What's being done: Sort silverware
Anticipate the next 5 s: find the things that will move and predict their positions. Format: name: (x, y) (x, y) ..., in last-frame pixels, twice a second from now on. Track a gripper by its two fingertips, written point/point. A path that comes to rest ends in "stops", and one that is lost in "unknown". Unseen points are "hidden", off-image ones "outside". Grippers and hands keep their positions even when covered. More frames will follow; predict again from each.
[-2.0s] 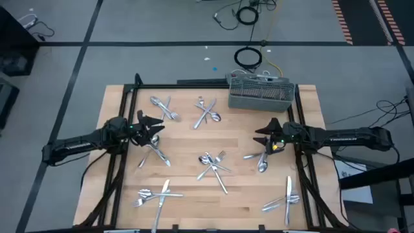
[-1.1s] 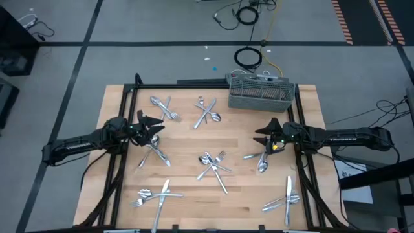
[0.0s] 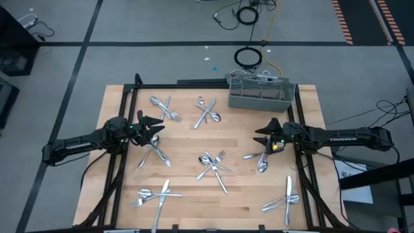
robot's left gripper: (164, 122)/(165, 128) (164, 122)/(165, 128) (164, 122)/(165, 128) (164, 122)/(165, 128) (163, 126)/(165, 132) (149, 104)/(153, 113) (156, 93)/(158, 101) (154, 83)/(157, 92) (160, 83)/(162, 89) (188, 98)/(190, 106) (178, 125)/(181, 133)
robot's right gripper: (253, 138)/(255, 132) (253, 138)/(255, 132) (252, 137)/(254, 131) (251, 134)/(253, 129) (255, 119)/(255, 115) (250, 107)/(251, 99) (230, 104)/(232, 95) (230, 105)/(231, 96) (225, 113)/(226, 104) (223, 116)/(222, 107) (222, 126)/(222, 117)

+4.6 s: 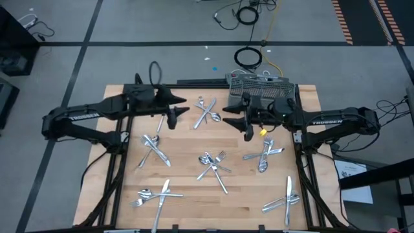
robot's left gripper: (187, 101)/(190, 109) (179, 131)/(181, 138) (191, 147)/(192, 155) (197, 150)/(196, 159) (171, 148)/(176, 154) (153, 141)/(161, 144) (153, 145)/(160, 147) (155, 148)/(163, 149) (154, 151)/(162, 152) stops
robot's right gripper: (222, 119)/(222, 110) (222, 127)/(223, 118) (223, 133)/(224, 126) (234, 147)/(237, 141) (237, 145)/(239, 137) (237, 145)/(239, 137) (235, 144)/(236, 136) (234, 143)/(236, 135) (234, 139)/(236, 130) stops

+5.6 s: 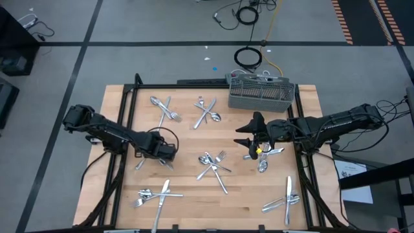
silver table knife: (158, 154) (158, 154) (159, 154) (159, 154) (159, 154) (159, 155) (159, 155) (160, 154) (162, 151) (169, 141) (182, 134)
robot's left gripper: (155, 153)/(163, 152) (155, 153)/(163, 152) (155, 153)/(163, 151) (155, 155)/(163, 153) (155, 155)/(163, 153) (157, 154)/(161, 153) (158, 154)/(161, 153) (159, 154)/(162, 153) (160, 151)/(162, 150) (170, 140)/(171, 139) (182, 132)/(183, 132)

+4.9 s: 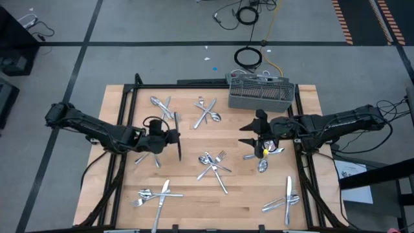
silver table knife: (178, 136) (198, 124) (219, 117) (234, 111) (235, 103) (234, 99) (239, 96) (242, 95) stops
robot's left gripper: (180, 133)/(181, 133) (198, 122)/(199, 122) (219, 113)/(219, 112) (239, 113)/(239, 112) (237, 108)/(237, 106) (233, 102)/(233, 100) (241, 97)/(241, 95) (242, 95)/(242, 93) (240, 92)/(240, 91) stops
robot's right gripper: (239, 139)/(240, 130) (248, 128)/(250, 120) (251, 127)/(252, 121) (251, 124)/(252, 118) (251, 121)/(253, 115) (251, 121)/(253, 113) stops

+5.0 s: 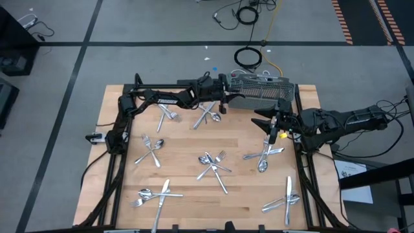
robot's left gripper: (240, 93)/(240, 90) (240, 95)/(240, 92) (239, 95)/(239, 87) (239, 73)/(236, 65) (235, 83)/(227, 82) (246, 126)/(244, 129) (212, 132)/(213, 140) (189, 147)/(189, 155) (170, 178)/(171, 187) (157, 205)/(163, 210) (156, 208)/(162, 212)
robot's right gripper: (251, 119)/(254, 111) (251, 119)/(254, 112) (251, 121)/(254, 113) (251, 123)/(253, 115) (251, 123)/(253, 116) (251, 124)/(252, 117) (250, 126)/(251, 118) (244, 131)/(246, 124) (237, 137)/(239, 129) stops

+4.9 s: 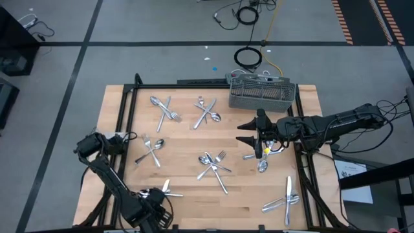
silver table knife: (161, 205) (161, 205) (162, 205) (168, 200) (171, 197) stops
silver spoon: (159, 194) (159, 194) (159, 194) (164, 192) (166, 190) stops
robot's left gripper: (155, 207)/(161, 211) (156, 209)/(163, 212) (160, 208)/(162, 209) (165, 201)/(166, 202) (171, 198)/(171, 199) (170, 197)/(174, 200) (168, 195)/(174, 198) (168, 196)/(174, 199) (169, 197)/(174, 199) stops

